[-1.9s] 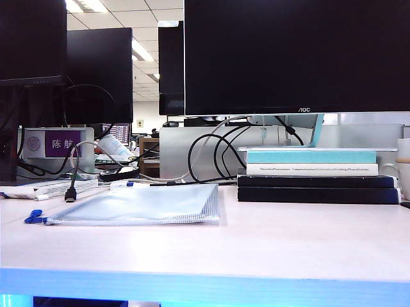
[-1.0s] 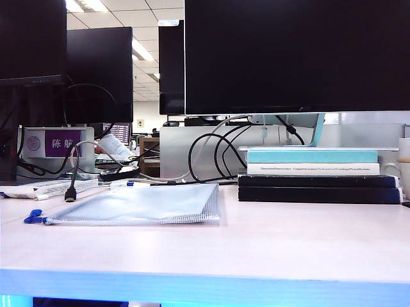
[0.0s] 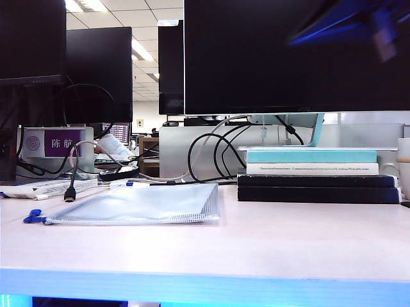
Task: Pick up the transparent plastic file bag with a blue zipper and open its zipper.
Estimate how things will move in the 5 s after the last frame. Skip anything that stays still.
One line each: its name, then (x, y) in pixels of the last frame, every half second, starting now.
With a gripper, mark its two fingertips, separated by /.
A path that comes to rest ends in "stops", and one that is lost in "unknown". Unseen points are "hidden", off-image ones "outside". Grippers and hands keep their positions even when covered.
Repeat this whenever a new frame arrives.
transparent mesh file bag with blue zipper: (142, 204) (142, 204) (142, 204) (142, 204) (135, 203) (132, 185) (169, 114) (176, 72) (174, 63) (175, 57) (208, 99)
left gripper: outside (4, 27)/(28, 19) (3, 29)/(28, 22) (3, 29)/(28, 22) (3, 29)/(28, 22) (4, 30)/(29, 22) (13, 35)/(40, 23) (40, 52)/(67, 37) (65, 61)/(79, 51) (84, 67)/(88, 62) (82, 61)/(86, 56)
right gripper: (287, 42)/(289, 45) (211, 130)/(219, 146) (202, 185)/(220, 203) (205, 203)/(224, 218) (196, 202)/(210, 208) (195, 153)/(199, 156) (203, 52)/(206, 56) outside outside outside outside

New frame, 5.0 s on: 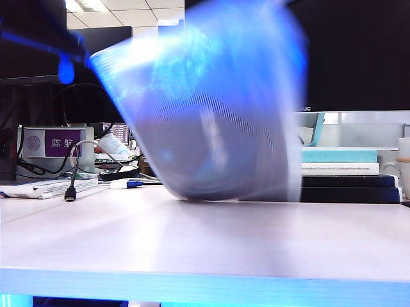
transparent mesh file bag with blue zipper: (208, 99) (204, 104) (189, 113) (222, 92) (229, 86) (232, 86) (251, 73) (309, 77) (308, 77) (300, 58) (292, 60)
left gripper: (82, 61)/(86, 56) outside outside outside outside outside outside outside outside (168, 51)/(174, 47) (140, 75)/(147, 72)

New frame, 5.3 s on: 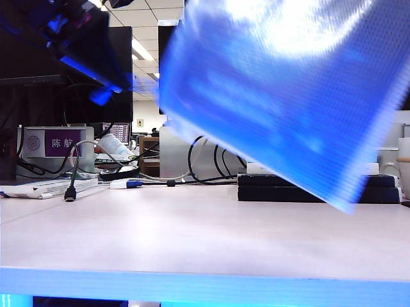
transparent mesh file bag with blue zipper: (288, 64) (303, 70) (259, 107) (294, 219) (290, 233) stops
left gripper: (122, 91)/(129, 88) (113, 85)/(139, 81) (95, 73)/(127, 76) (97, 70)/(129, 73) (77, 66)/(112, 66) (26, 70)/(64, 66) outside outside outside outside outside
right gripper: outside outside outside (322, 94)/(352, 85) (313, 72)/(343, 64) outside outside outside outside outside outside

